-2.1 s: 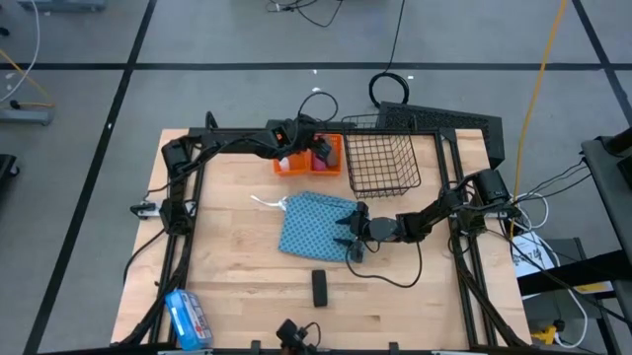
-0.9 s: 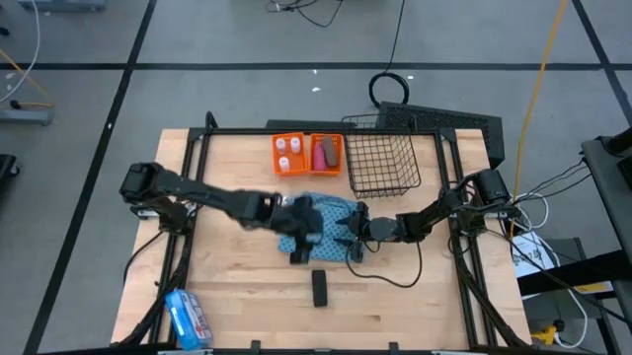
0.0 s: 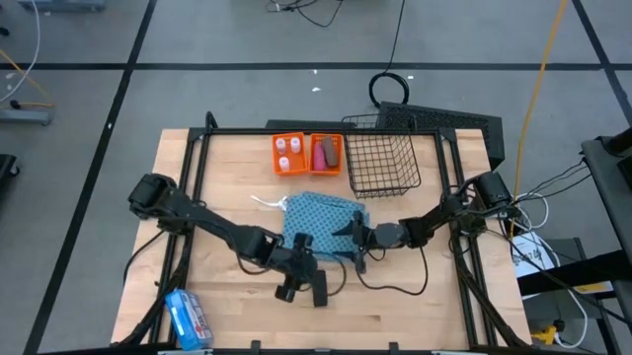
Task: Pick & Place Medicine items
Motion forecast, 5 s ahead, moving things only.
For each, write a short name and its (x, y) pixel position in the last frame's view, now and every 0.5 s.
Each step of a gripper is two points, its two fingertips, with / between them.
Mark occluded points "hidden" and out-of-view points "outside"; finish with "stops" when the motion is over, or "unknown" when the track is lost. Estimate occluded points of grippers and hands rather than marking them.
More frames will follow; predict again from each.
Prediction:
black rectangular case: (319, 288) (321, 288) (322, 288) (326, 287) (322, 283) (320, 279) (321, 277) (325, 219) (330, 174) (335, 153) (333, 150)
robot's left gripper: (316, 265)/(311, 281) (328, 285)/(317, 297) (325, 281)/(316, 293) (334, 276)/(327, 289) (327, 277)/(315, 286) (323, 271)/(311, 279) (322, 273)/(316, 279) (328, 232)/(326, 238) (326, 163)/(331, 167) (332, 143)/(337, 144) (322, 145)/(327, 144)

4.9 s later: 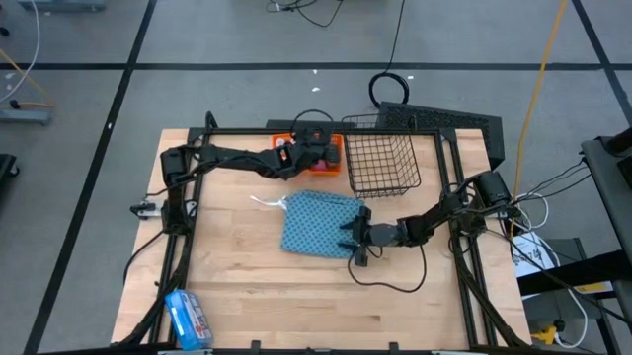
robot's left gripper: (324, 144)/(329, 144) (324, 147)/(330, 147) (328, 150)/(333, 152) (320, 150)/(329, 151) (320, 147)/(335, 148) (328, 141)/(336, 153) (294, 174)/(293, 200) (259, 173)/(263, 193) (253, 176)/(256, 196) stops
robot's right gripper: (337, 243)/(339, 228) (336, 242)/(338, 228) (336, 242)/(338, 228) (336, 244)/(338, 231) (336, 244)/(338, 231) (336, 244)/(338, 231) (335, 242)/(337, 229) (333, 241)/(334, 228) (327, 237)/(329, 223) (321, 232)/(322, 210) (335, 244)/(335, 225)

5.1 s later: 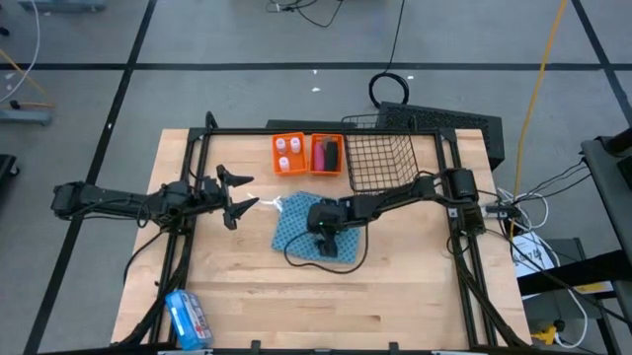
blue dotted pouch: (317, 227) (316, 226) (330, 235) (313, 223) (322, 256) (324, 266) (325, 272) (325, 277) (326, 261) (329, 226) (331, 226)
robot's right gripper: (337, 245)/(338, 227) (337, 239)/(336, 238) (329, 241)/(329, 241) (323, 224)/(323, 223) (333, 254)/(333, 253) (342, 267)/(339, 260) (336, 274)/(328, 257) (327, 276)/(326, 274) (329, 263)/(329, 263) (314, 226)/(314, 226) (313, 200)/(316, 193)

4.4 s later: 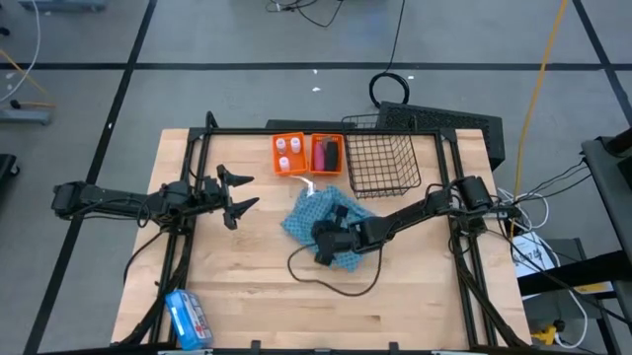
blue dotted pouch: (329, 226) (331, 226) (332, 227) (331, 227) (330, 226) (330, 226) (330, 225) (328, 224) (321, 231) (319, 238) (334, 207)
robot's right gripper: (316, 226)/(316, 226) (312, 204)/(316, 197) (317, 202)/(319, 196) (312, 206)/(313, 200) (313, 232)/(313, 226) (320, 245)/(320, 228) (322, 245)/(325, 221) (333, 246)/(337, 229) (334, 242)/(335, 239) (315, 251)/(315, 248) (314, 242)/(314, 239)

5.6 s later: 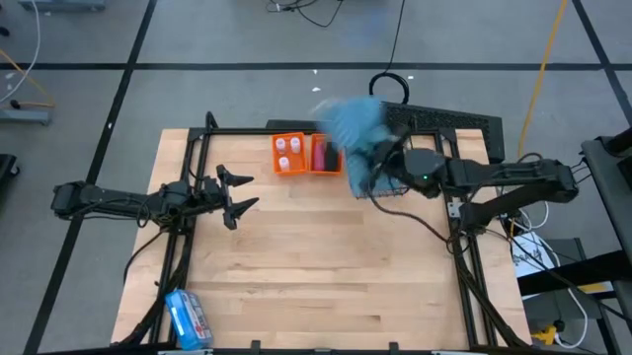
blue dotted pouch: (361, 141) (398, 131) (377, 141) (373, 148) (374, 150) (375, 152) (375, 156) stops
robot's right gripper: (350, 153)/(352, 150) (388, 133)/(391, 132) (369, 141)/(372, 139) (364, 147)/(367, 146) (356, 154)/(365, 148) (360, 136)/(366, 131) (361, 139)/(361, 138) (358, 152)/(358, 152) (373, 136)/(373, 136) (399, 163)/(399, 163) (386, 198)/(386, 198)

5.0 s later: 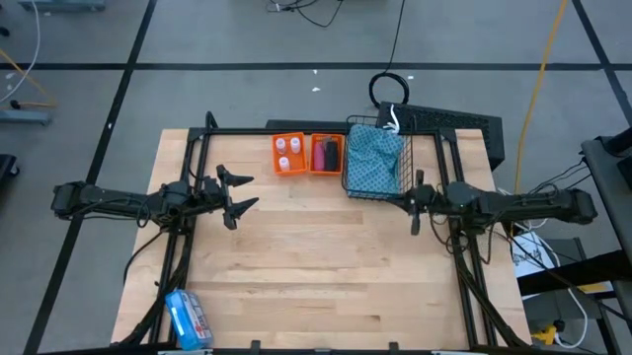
robot's left gripper: (255, 178)/(259, 198) (255, 178)/(259, 198) (250, 173)/(253, 193) (245, 182)/(247, 202) (247, 193)/(247, 213) stops

